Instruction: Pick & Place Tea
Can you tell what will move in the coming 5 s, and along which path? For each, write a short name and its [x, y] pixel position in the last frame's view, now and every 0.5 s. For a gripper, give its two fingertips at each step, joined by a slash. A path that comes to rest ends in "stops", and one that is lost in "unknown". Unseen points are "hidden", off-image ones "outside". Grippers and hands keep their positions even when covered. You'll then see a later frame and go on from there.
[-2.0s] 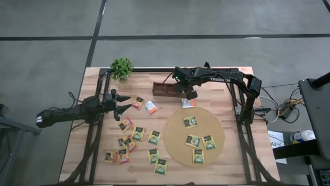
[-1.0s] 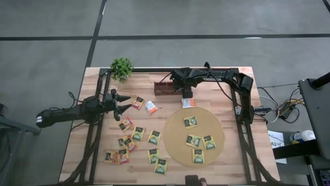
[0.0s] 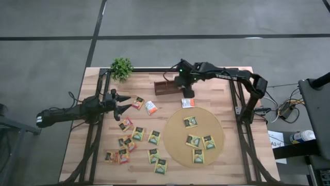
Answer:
white and orange tea packet: [188, 103] [188, 103] [188, 103] [188, 103] [187, 103] [187, 102] [185, 93] [184, 86] stops
robot's right gripper: [180, 90]/[179, 83] [182, 97]/[177, 92] [185, 103]/[180, 99] [185, 106]/[180, 102] [184, 105]/[182, 104] [184, 103]/[184, 103] [183, 88]/[183, 88] [183, 79]/[183, 79] [185, 73]/[185, 73] [183, 73]/[183, 73] [182, 78]/[182, 78]

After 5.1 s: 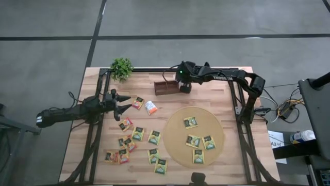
robot's right gripper: [183, 77]/[183, 77] [182, 77]/[182, 77] [181, 80]/[181, 80] [182, 82]/[183, 79] [183, 84]/[184, 77] [184, 85]/[184, 78] [184, 83]/[184, 76] [182, 81]/[184, 74] [175, 79]/[179, 74] [170, 82]/[173, 77] [166, 84]/[168, 78]

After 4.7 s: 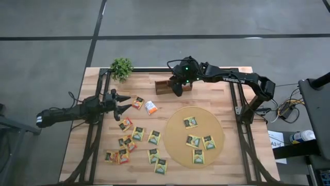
robot's left gripper: [130, 98]/[132, 105] [130, 98]/[132, 105] [130, 98]/[132, 105] [130, 98]/[132, 105] [131, 100]/[131, 104] [130, 96]/[128, 95] [126, 91]/[124, 87] [126, 90]/[123, 86] [115, 78]/[111, 77] [113, 71]/[110, 71] [128, 87]/[128, 88]
robot's right gripper: [168, 85]/[170, 79] [164, 81]/[165, 74] [158, 80]/[160, 73] [169, 82]/[169, 78] [179, 81]/[179, 81] [184, 83]/[184, 83] stops

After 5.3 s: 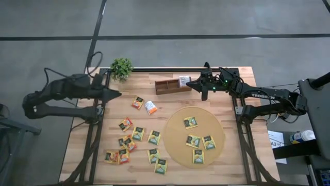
white and orange tea packet: [151, 107] [151, 107] [151, 107] [151, 107] [151, 107] [151, 107] [148, 98] [151, 86] [159, 85] stops
robot's left gripper: [122, 93]/[125, 94] [131, 101]/[137, 103] [139, 97]/[144, 99] [144, 101]/[150, 103] [147, 103]/[151, 104] [149, 104]/[149, 105] [145, 94]/[145, 94] [147, 80]/[147, 80] [154, 78]/[154, 78] [157, 78]/[157, 78] [157, 78]/[157, 78]
robot's right gripper: [186, 83]/[186, 83] [186, 83]/[186, 83] [186, 81]/[186, 81] [186, 81]/[186, 81] [186, 81]/[186, 81] [186, 81]/[186, 81] [186, 80]/[186, 80] [183, 80]/[184, 79] [171, 78]/[174, 72] [163, 83]/[165, 78] [164, 81]/[164, 81]

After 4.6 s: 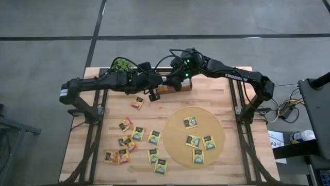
white and orange tea packet: [162, 84] [161, 86] [164, 86] [173, 82] [180, 79] [185, 81] [184, 81] [185, 81] stops
robot's left gripper: [157, 78]/[157, 78] [157, 78]/[157, 78] [156, 78]/[158, 82] [146, 72]/[149, 78] [140, 68]/[144, 74] [142, 66]/[145, 71] [142, 65]/[145, 71] stops
robot's right gripper: [163, 83]/[164, 79] [164, 81]/[164, 81] [165, 82]/[165, 82] [175, 76]/[175, 76] [182, 76]/[182, 76] [186, 77]/[186, 77] [185, 80]/[185, 80] stops

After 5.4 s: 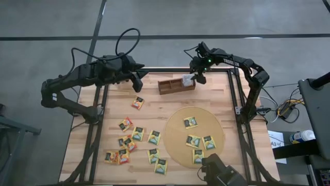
robot's left gripper: [140, 64]/[144, 69] [141, 69]/[145, 73] [138, 74]/[142, 78] [141, 74]/[144, 79] [132, 82]/[133, 86] [134, 90]/[135, 94] [128, 91]/[128, 95] [125, 93]/[125, 97] stops
robot's right gripper: [190, 80]/[190, 74] [193, 78]/[192, 71] [194, 72]/[196, 67] [191, 83]/[190, 79] [185, 92]/[184, 87] [183, 98]/[181, 92] [185, 111]/[183, 105] [184, 119]/[181, 114] [183, 121]/[181, 116] [166, 100]/[168, 95] [156, 94]/[159, 90]

